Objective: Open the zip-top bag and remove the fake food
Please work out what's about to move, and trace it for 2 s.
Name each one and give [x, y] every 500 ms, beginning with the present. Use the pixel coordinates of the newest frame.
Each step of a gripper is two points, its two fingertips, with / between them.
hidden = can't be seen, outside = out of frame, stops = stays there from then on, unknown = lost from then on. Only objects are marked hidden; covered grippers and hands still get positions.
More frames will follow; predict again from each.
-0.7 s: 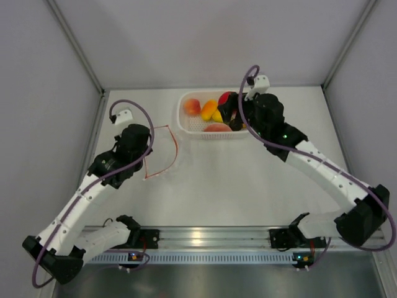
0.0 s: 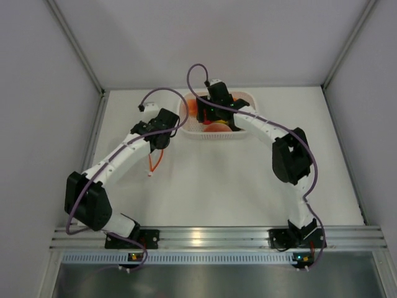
clear zip-top bag with orange zipper: [140, 155] [147, 157] [153, 155] stops
red fake apple: [207, 116] [191, 123] [194, 120] stops
robot's left gripper: [143, 142]/[143, 142] [149, 134]/[161, 132] [135, 131]/[159, 125] [108, 149]/[134, 143] [106, 161]/[131, 156]
robot's right gripper: [199, 119]/[214, 116] [194, 123]/[213, 119] [241, 112]/[266, 110] [284, 140]/[312, 140] [293, 156]/[321, 157]

